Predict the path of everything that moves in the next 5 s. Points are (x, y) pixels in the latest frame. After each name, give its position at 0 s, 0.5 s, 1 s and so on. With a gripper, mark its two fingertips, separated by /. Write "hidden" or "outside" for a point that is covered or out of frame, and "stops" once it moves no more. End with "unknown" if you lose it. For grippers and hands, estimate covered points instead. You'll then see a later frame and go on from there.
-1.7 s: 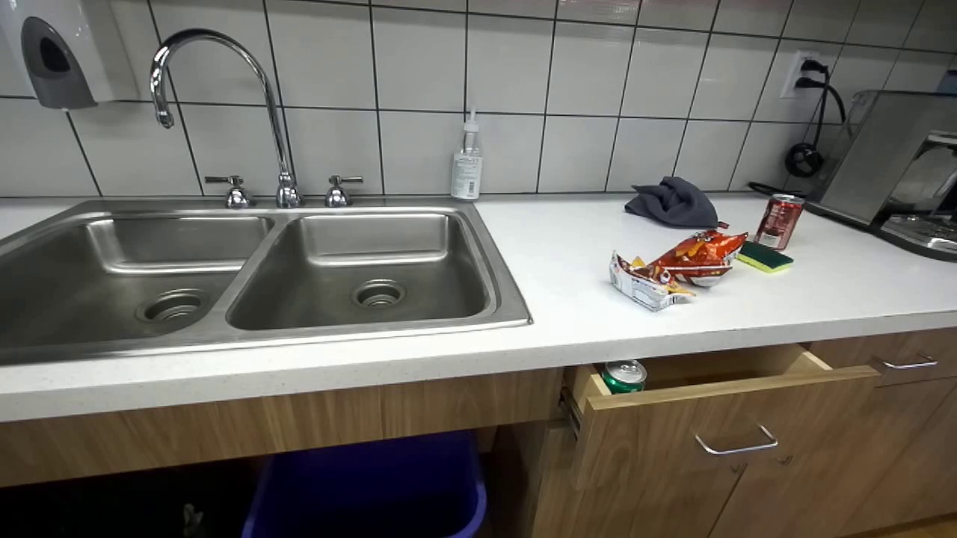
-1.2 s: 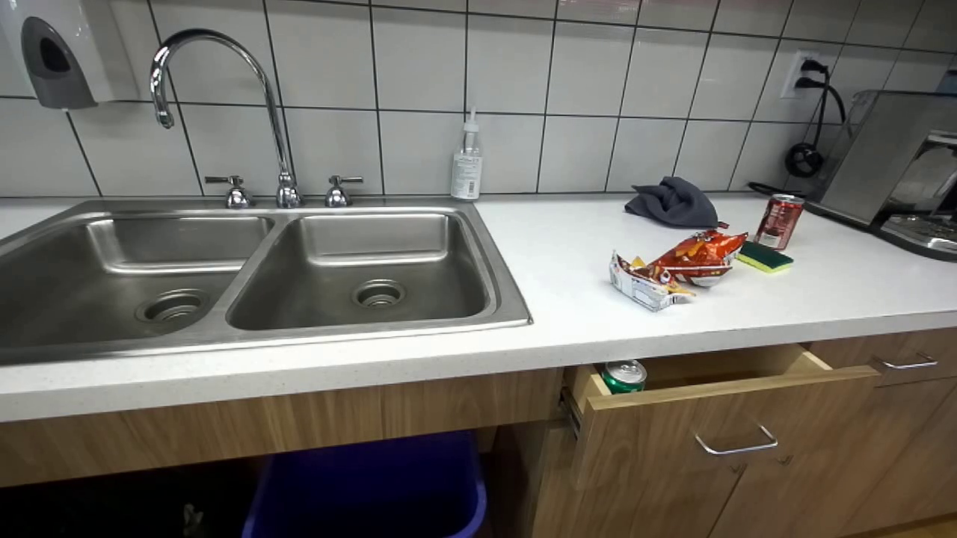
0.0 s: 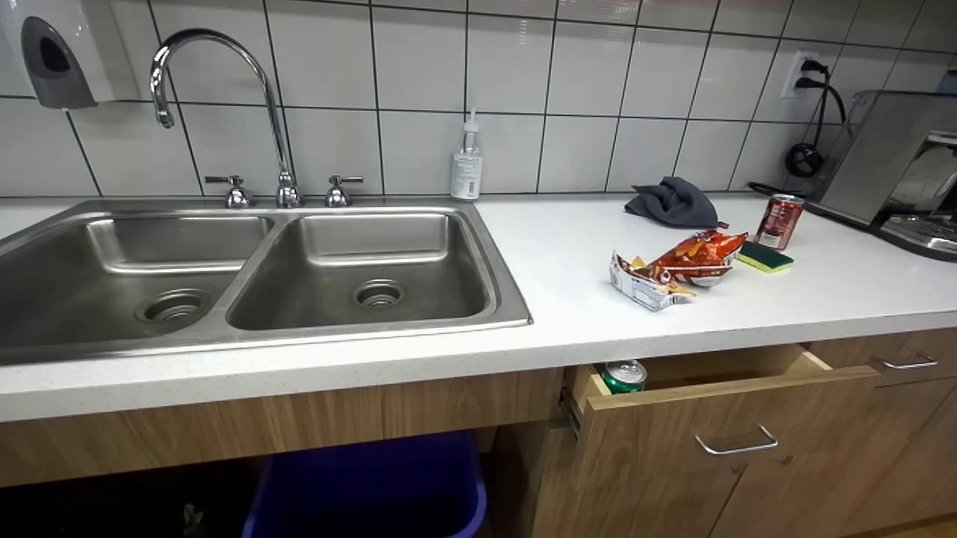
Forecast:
gripper: outside outside/(930, 286) outside/(887, 318) (927, 317)/(858, 336) (924, 316)/(856, 334) (923, 320)/(855, 338) (880, 327)/(816, 344) (841, 331)/(782, 349) (813, 340)/(757, 360) (796, 349)/(741, 369) (778, 360)/(724, 377)

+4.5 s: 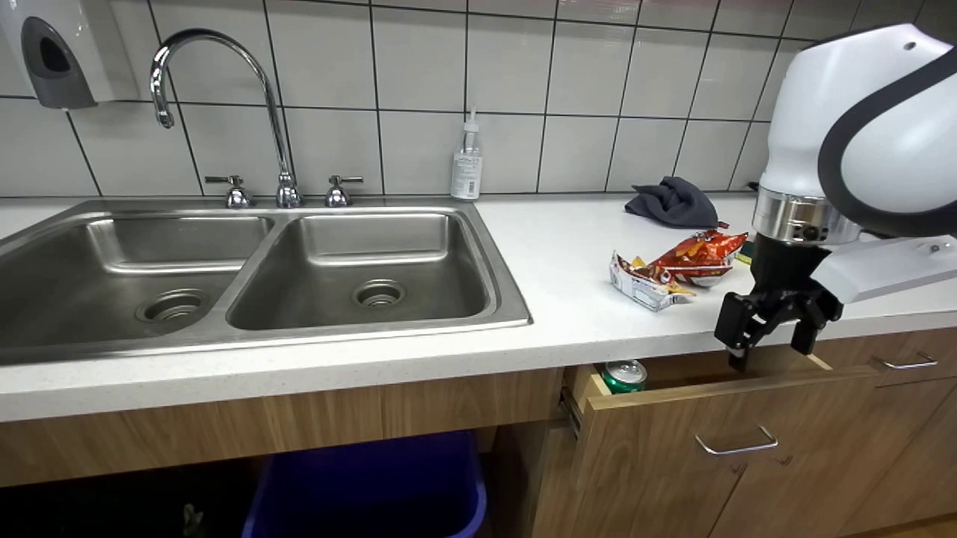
wooden drawer: (718, 414) (718, 414) (718, 414) (718, 414) (720, 416) (721, 418) (727, 424) (739, 437) (751, 446) (758, 450) (762, 454)
green soda can: (622, 384) (622, 384) (622, 384) (623, 385) (625, 387) (627, 389) (634, 397) (648, 417) (667, 443) (680, 460) (687, 468)
gripper: (794, 350)/(740, 369) (776, 360)/(722, 377) (755, 365)/(701, 377) (735, 366)/(682, 377) (728, 373)/(676, 384) (731, 376)/(679, 388) (744, 389)/(691, 403) (766, 410)/(710, 426) (794, 439)/(736, 458) (815, 456)/(755, 477) (832, 465)/(770, 485)

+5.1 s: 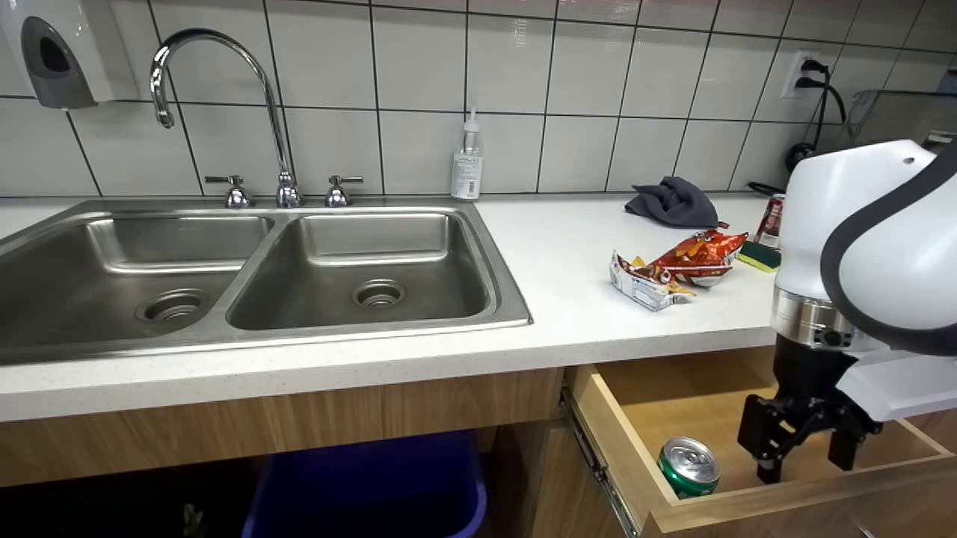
gripper: (833, 465)/(771, 484) (848, 447)/(783, 463) (847, 389)/(783, 401) (834, 335)/(776, 347) (814, 298)/(762, 310) (797, 272)/(749, 284) (777, 248)/(732, 259) (746, 244)/(700, 252) (711, 247)/(662, 251) (704, 245)/(653, 246) (702, 242)/(651, 241)

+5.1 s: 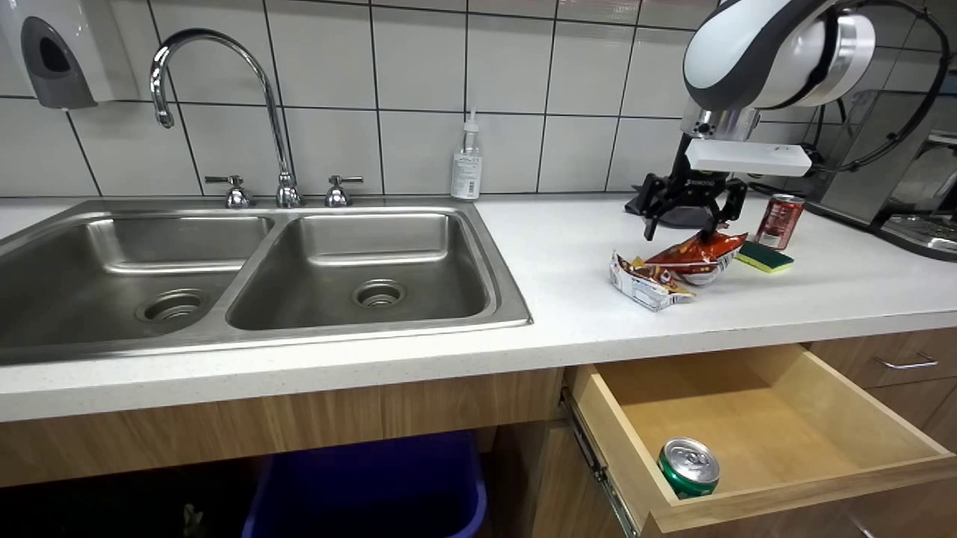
red Doritos bag: (698, 259) (697, 257) (697, 256) (696, 255) (690, 254) (683, 252) (678, 250) (686, 245) (698, 236) (723, 241) (751, 248)
gripper: (702, 241)/(651, 240) (703, 241)/(651, 238) (703, 239)/(651, 236) (705, 238)/(653, 235) (689, 243)/(664, 242) (676, 242)/(676, 242) (678, 241)/(678, 241) (687, 234)/(687, 234) (701, 225)/(701, 225) (719, 229)/(718, 229) (753, 235)/(753, 235)

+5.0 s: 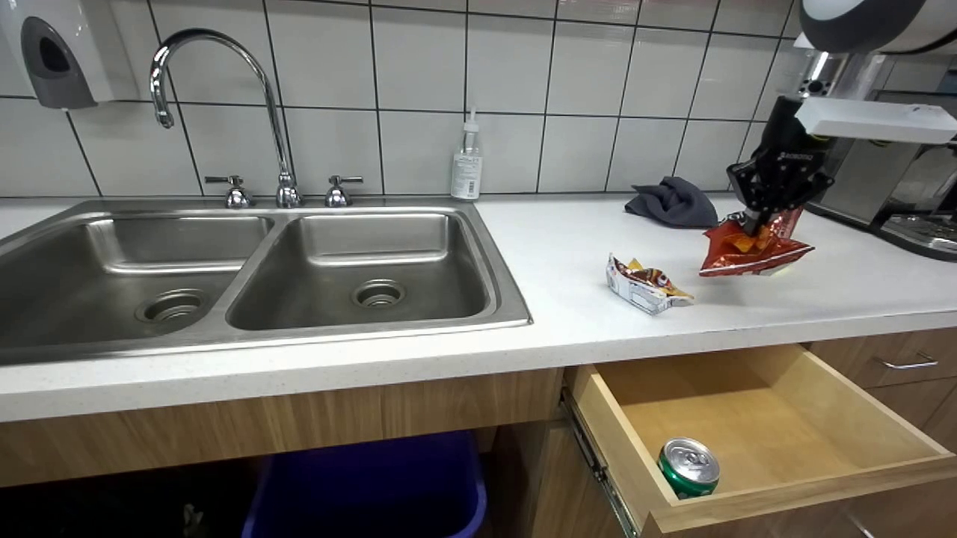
red Doritos bag: (751, 248) (790, 275) (819, 312) (833, 346) (838, 374) (834, 397) (823, 418) (813, 440) stops
gripper: (753, 235)/(753, 235) (791, 257)/(790, 257) (820, 294)/(819, 295) (837, 328)/(836, 328) (841, 354)/(841, 354) (834, 379)/(834, 379) (832, 401)/(832, 402) (842, 395)/(821, 406) (853, 345)/(805, 368) (849, 314)/(800, 337) (821, 295)/(779, 321)

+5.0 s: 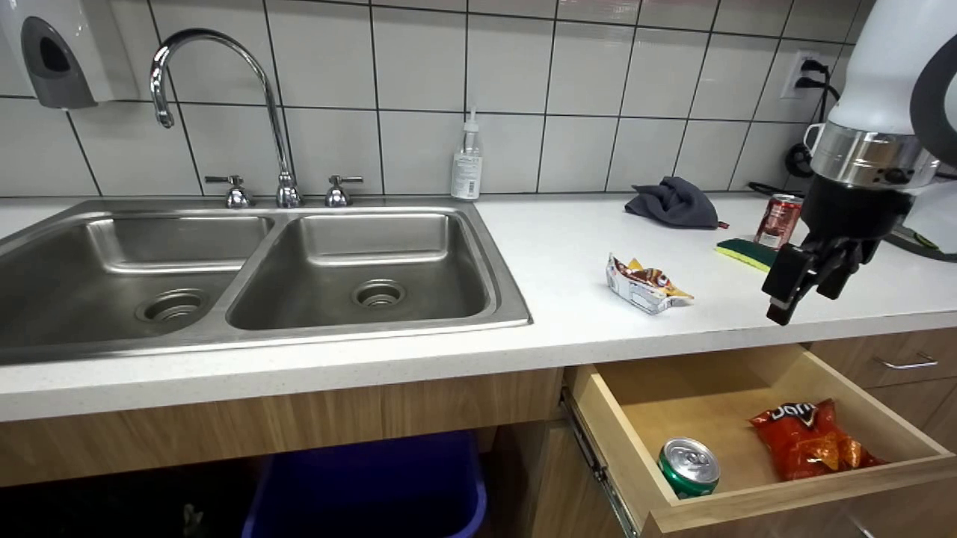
white, brown and yellow snack bag: (643, 287) (643, 287) (643, 287) (643, 287) (643, 287) (643, 287) (641, 287) (638, 285) (634, 280) (630, 273) (630, 269)
gripper: (821, 295)/(779, 321) (780, 273)/(748, 302) (725, 259)/(703, 289) (683, 254)/(670, 285) (663, 249)/(658, 280) (650, 250)/(651, 282) (639, 252)/(641, 284) (635, 246)/(637, 277) (633, 250)/(636, 278) (630, 263)/(630, 274) (630, 268)/(630, 268)

